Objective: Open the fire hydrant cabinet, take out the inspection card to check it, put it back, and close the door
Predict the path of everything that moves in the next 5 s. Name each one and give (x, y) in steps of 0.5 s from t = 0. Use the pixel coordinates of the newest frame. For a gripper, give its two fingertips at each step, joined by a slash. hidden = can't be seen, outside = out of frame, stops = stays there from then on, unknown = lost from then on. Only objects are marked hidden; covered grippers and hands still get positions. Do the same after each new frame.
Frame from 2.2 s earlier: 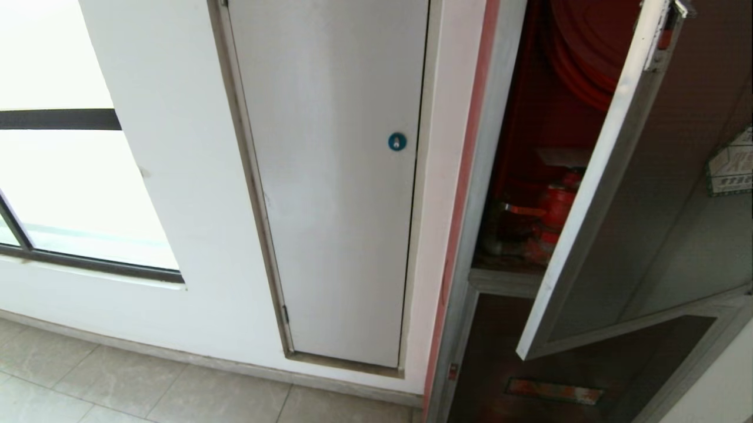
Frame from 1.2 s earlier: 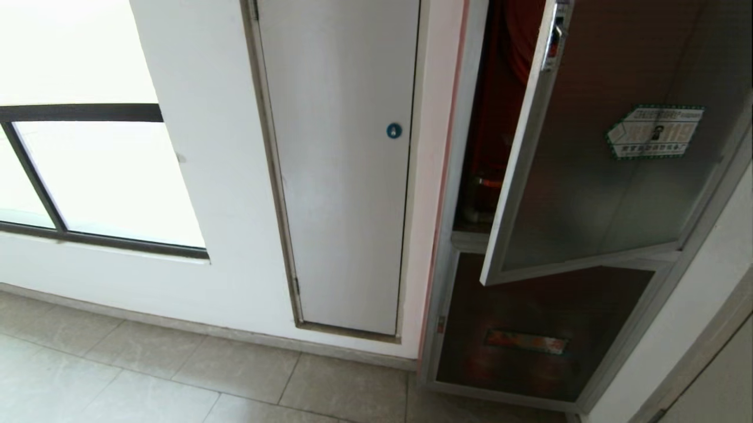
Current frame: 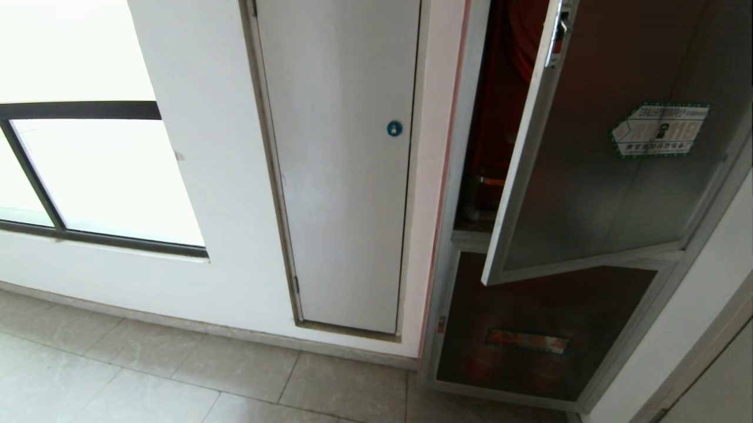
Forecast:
robot's right gripper: outside outside outside outside outside (633, 191)/(634, 190) (527, 156)/(528, 156) (519, 151)/(521, 152) (510, 146)/(511, 146) (514, 145)/(515, 145) (517, 137)/(519, 137)

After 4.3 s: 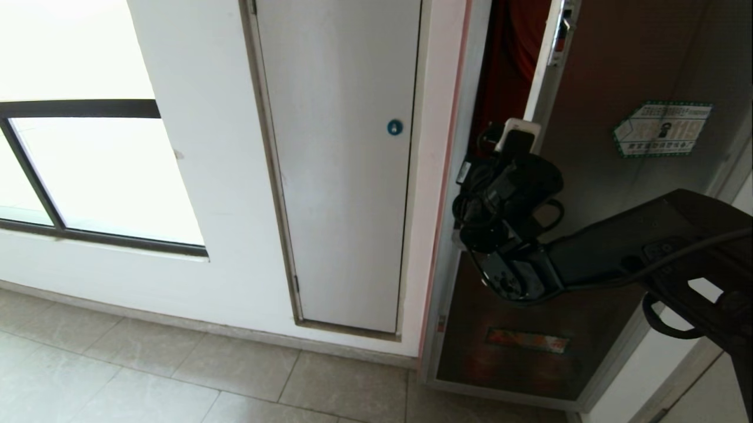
frosted glass cabinet door: (620, 121) (621, 121) (621, 121) (629, 124) (641, 128) (659, 133) (683, 143) (710, 159) (732, 194) (734, 240) (732, 229)
robot's right gripper: (510, 149)/(511, 150) (517, 140)/(518, 140) (521, 136)/(522, 136) (533, 134)/(534, 134) (544, 138)/(546, 138) (568, 144)/(569, 144) (615, 130)/(616, 131) (677, 127)/(679, 128) outside outside outside

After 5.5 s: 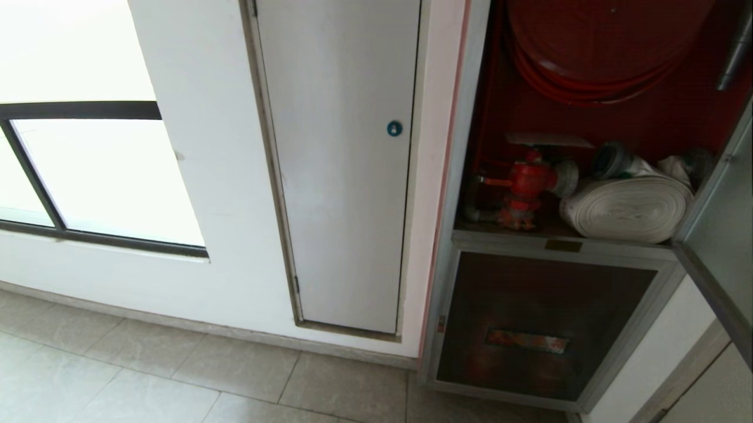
robot's right gripper: outside outside outside outside outside (683, 213)/(685, 214) outside (689, 166)/(690, 167) outside outside outside

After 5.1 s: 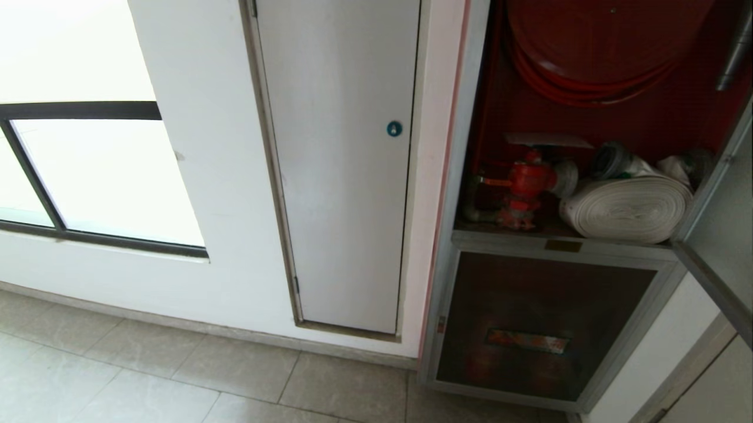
frosted glass cabinet door: (732, 211) (732, 211) (732, 211) (732, 211) (732, 211) (733, 215) (743, 251) hidden hidden hidden hidden
white inspection card: (548, 140) (548, 140) (548, 140) (548, 140) (548, 140) (549, 143) (573, 151) (610, 166) (648, 184) (692, 205) (721, 221)

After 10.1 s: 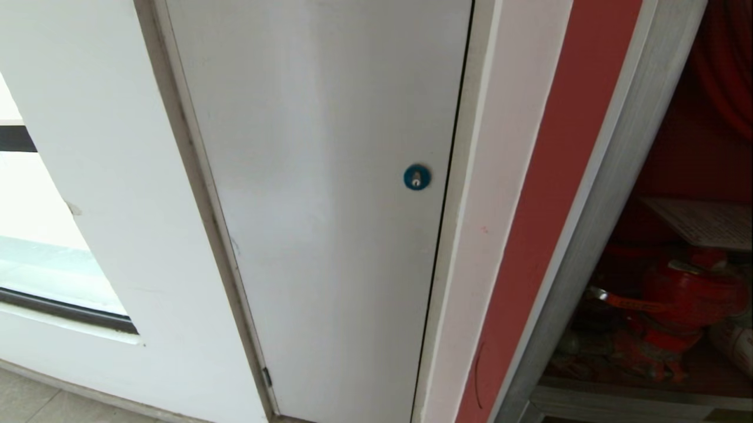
white inspection card: (728, 226) (728, 226) (728, 226) (728, 226) (728, 226) (728, 226) (728, 226) (736, 222) (741, 222) (741, 238) (741, 277)

